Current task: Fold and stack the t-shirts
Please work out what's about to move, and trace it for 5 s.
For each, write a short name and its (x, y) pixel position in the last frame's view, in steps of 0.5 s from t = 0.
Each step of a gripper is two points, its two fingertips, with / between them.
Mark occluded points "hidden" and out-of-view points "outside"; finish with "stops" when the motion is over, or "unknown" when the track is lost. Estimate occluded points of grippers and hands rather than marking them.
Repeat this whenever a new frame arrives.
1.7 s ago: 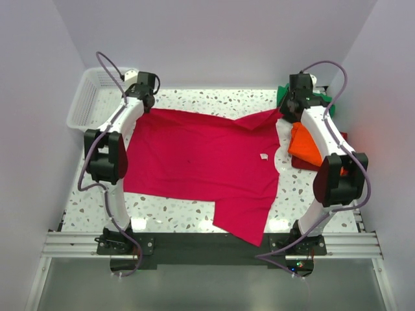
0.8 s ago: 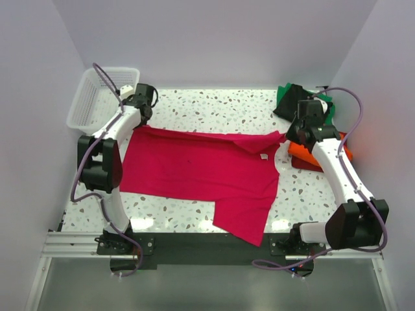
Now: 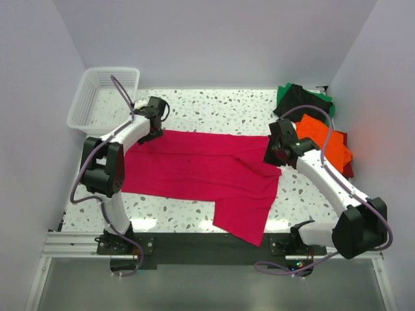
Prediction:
robot's left gripper: (142, 142)/(153, 137) (166, 142)/(178, 139) (174, 142)/(186, 140) (176, 141)/(188, 139) (176, 141)/(188, 139) stops
robot's right gripper: (265, 161)/(267, 162) (251, 166)/(255, 166) (243, 170)/(248, 170) (244, 161)/(248, 161) (249, 155)/(252, 155) (251, 148)/(253, 148) (252, 141)/(255, 141) (249, 150)/(253, 150) (245, 158)/(250, 158) (247, 154)/(251, 154) (250, 154)/(253, 154)

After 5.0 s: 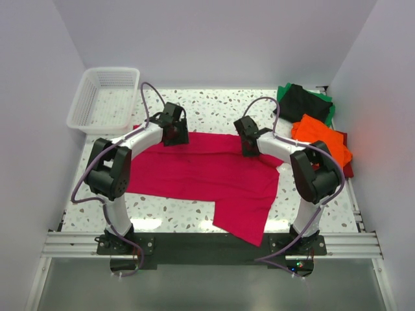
robot's right gripper: (251, 154)/(253, 154) (252, 155)/(252, 155) (251, 153)/(252, 153) (251, 157)/(255, 156) (254, 157)/(258, 156) (249, 157)/(254, 157) (249, 157)/(249, 157) (249, 157)/(249, 157) (241, 161)/(241, 161) (231, 170)/(231, 170) (228, 165)/(228, 165)

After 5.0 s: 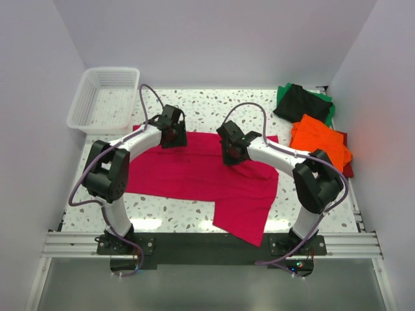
robot's left gripper: (173, 146)/(185, 145) (173, 147)/(185, 145) (179, 147)/(191, 146) (202, 148)/(212, 148) (210, 149)/(219, 148) (210, 149)/(219, 149) (209, 149)/(219, 149) (208, 151)/(217, 150) stops
robot's right gripper: (227, 164)/(227, 164) (233, 167)/(237, 167) (255, 176)/(258, 176) (263, 174)/(269, 176) (263, 177)/(268, 179) (262, 175)/(265, 177) (263, 172)/(263, 172) (265, 171)/(265, 171) (261, 166)/(261, 166) (266, 178)/(266, 178) (270, 186)/(276, 188)

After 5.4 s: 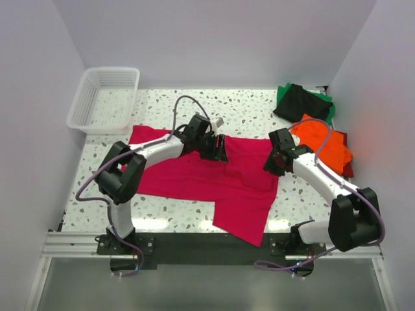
crimson t-shirt: (207, 176) (207, 176) (207, 176) (207, 176) (207, 176) (207, 176) (207, 176) (207, 176) (207, 172) (207, 166) (207, 159)
robot's left gripper: (219, 160)/(228, 161) (219, 171)/(225, 171) (224, 172)/(230, 172) (228, 174)/(230, 174) (230, 172)/(230, 172) (227, 175)/(229, 175) (211, 170)/(217, 171) (181, 146)/(187, 145) (158, 144)/(164, 142) (152, 139)/(158, 137) (154, 131)/(160, 129)
robot's right gripper: (266, 170)/(270, 172) (264, 162)/(267, 163) (264, 163)/(268, 164) (265, 163)/(268, 164) (265, 164)/(268, 165) (263, 166)/(265, 167) (264, 168)/(268, 169) (258, 149)/(267, 152) (256, 155)/(268, 159) (259, 141)/(270, 145) (262, 134)/(273, 137)

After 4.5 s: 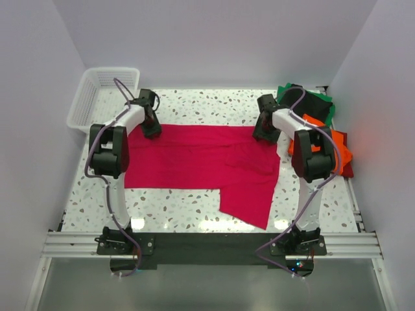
robot's left gripper: (153, 138)/(158, 136) (154, 131)/(159, 129) (139, 125)/(145, 122) (131, 170)/(136, 166) (119, 180)/(124, 173) (125, 179)/(128, 174) (126, 176)/(126, 176) stops
robot's right gripper: (259, 140)/(271, 144) (263, 135)/(274, 138) (270, 123)/(282, 127) (259, 169)/(271, 171) (262, 178)/(274, 180) (261, 179)/(272, 181) (263, 185)/(274, 188) (264, 196)/(271, 198) (264, 209)/(271, 211) (263, 217)/(269, 219) (263, 218)/(263, 218)

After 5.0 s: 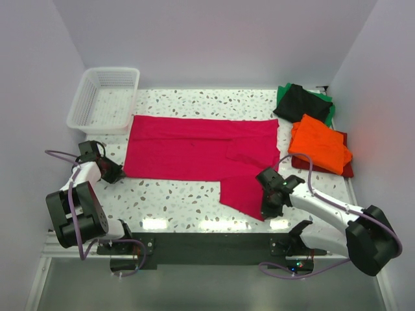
crimson t-shirt: (207, 158) (207, 157) (206, 157) (204, 159) (202, 157) (200, 152) (201, 148) stops
robot's left gripper: (125, 175)/(125, 175) (125, 174)/(125, 174) (122, 173)/(122, 173) (119, 178)/(119, 178) (121, 181)/(121, 181) (117, 168)/(117, 168) (125, 158)/(125, 158) (128, 146)/(128, 146) (127, 146)/(127, 146) (127, 145)/(127, 145) (121, 142)/(127, 134)
robot's right gripper: (263, 218)/(263, 218) (264, 210)/(264, 210) (272, 207)/(272, 207) (277, 207)/(277, 207) (278, 189)/(278, 189) (276, 165)/(276, 165) (279, 146)/(279, 146) (278, 137)/(278, 137) (276, 135)/(276, 135) (272, 128)/(272, 128) (273, 127)/(273, 127)

